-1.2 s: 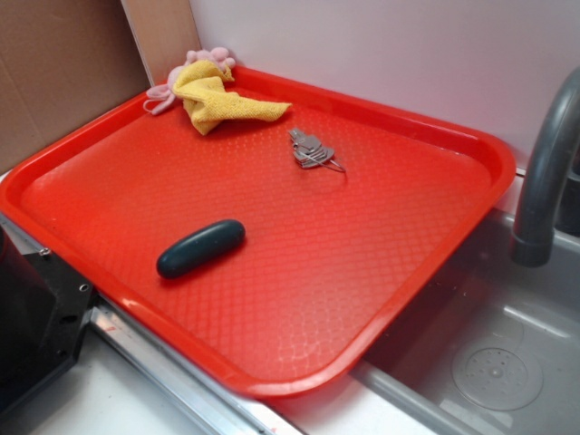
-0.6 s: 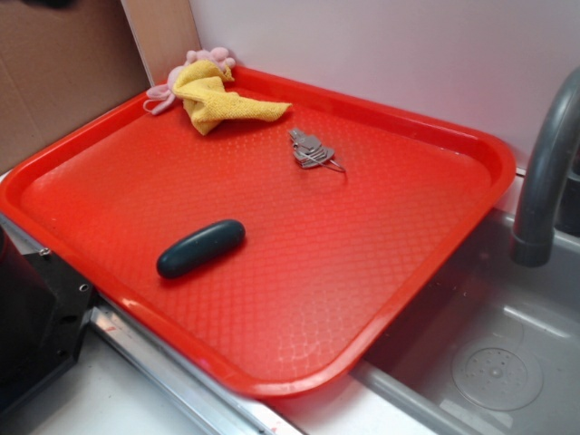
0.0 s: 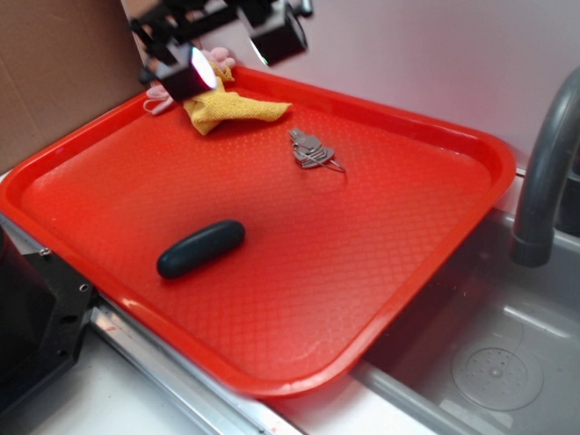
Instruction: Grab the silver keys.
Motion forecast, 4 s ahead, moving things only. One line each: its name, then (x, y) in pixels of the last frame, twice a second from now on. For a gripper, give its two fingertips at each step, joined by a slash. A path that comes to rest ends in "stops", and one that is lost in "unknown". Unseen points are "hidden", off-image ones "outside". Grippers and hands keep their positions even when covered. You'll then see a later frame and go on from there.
silver keys on a ring: (314, 150) (314, 150) (314, 150) (314, 150) (321, 150) (331, 150) (261, 108) hidden hidden
black robot gripper: (205, 90)/(267, 64) (209, 99)/(270, 74) (228, 119)/(287, 95) (271, 153)/(328, 133) (302, 166)/(339, 155) (314, 156)/(324, 155) (236, 70)/(246, 71) outside outside

